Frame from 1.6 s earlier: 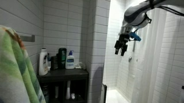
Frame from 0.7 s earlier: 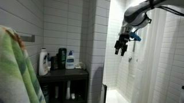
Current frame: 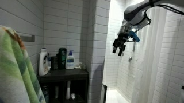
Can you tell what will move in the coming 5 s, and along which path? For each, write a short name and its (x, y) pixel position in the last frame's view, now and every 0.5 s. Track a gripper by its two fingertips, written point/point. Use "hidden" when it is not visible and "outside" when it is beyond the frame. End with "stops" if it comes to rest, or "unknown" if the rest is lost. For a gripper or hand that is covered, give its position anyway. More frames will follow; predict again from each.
gripper: (119, 56)/(114, 53) (118, 56)/(114, 55) (126, 58)/(119, 59) (132, 57)/(124, 58) (138, 57)/(130, 58) (143, 55)/(134, 56) (148, 51)/(140, 53) (152, 50)/(143, 51) (154, 52)/(145, 53) (151, 53)/(145, 54) (145, 54)/(144, 54)

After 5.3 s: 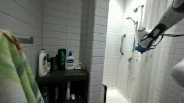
white shower curtain: (150, 51) (145, 51) (140, 50) (135, 50) (135, 50) (134, 50) stops
gripper: (142, 53)/(142, 53) (130, 53)/(130, 53) (118, 53)/(118, 53) (112, 53)/(112, 53) (114, 55)/(112, 54) (117, 56)/(112, 53) (114, 53)/(111, 46) (110, 52)/(111, 42) (104, 56)/(109, 44) (98, 62)/(103, 51) (85, 65)/(87, 59)

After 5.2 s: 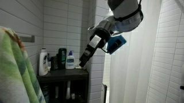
gripper: (80, 67)/(81, 62) (74, 68)/(71, 68) (73, 68)/(70, 68) (71, 68)/(66, 69) (64, 68)/(57, 71) (47, 53)/(35, 49) (37, 43)/(27, 32) (35, 36)/(31, 20) (32, 30)/(33, 9) (23, 42)/(20, 27) (28, 50)/(21, 49)

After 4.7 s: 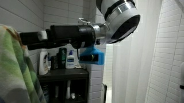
gripper: (26, 47)/(21, 40) (27, 52)/(18, 54) (22, 47)/(5, 53) (25, 46)/(9, 54) (21, 47)/(5, 57) (10, 51)/outside (5, 53)/(1, 55) (7, 51)/(5, 52) (17, 46)/(15, 47) (39, 25)/(39, 24) (47, 20)/(46, 17)

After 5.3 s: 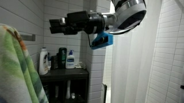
gripper: (50, 31)/(50, 25) (60, 47)/(59, 42) (50, 52)/(53, 43) (37, 52)/(41, 38) (31, 56)/(34, 41) (28, 66)/(27, 57) (27, 64)/(22, 62) (22, 65)/(14, 64) (11, 68)/(4, 68) (6, 66)/(3, 67) (6, 64)/(4, 64)

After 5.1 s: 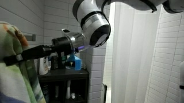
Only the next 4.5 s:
colourful patterned towel: (18, 68) (22, 65) (25, 64) (33, 60) (40, 58) (45, 62) (49, 72) (47, 72) (47, 70) (48, 64)
gripper: (7, 62)/(5, 62) (12, 42)/(10, 41) (23, 37)/(21, 35) (32, 26)/(32, 23) (43, 12)/(46, 6) (57, 31)/(58, 28) (57, 40)/(57, 38) (57, 49)/(57, 48) (52, 38)/(51, 37) (54, 23)/(53, 21)

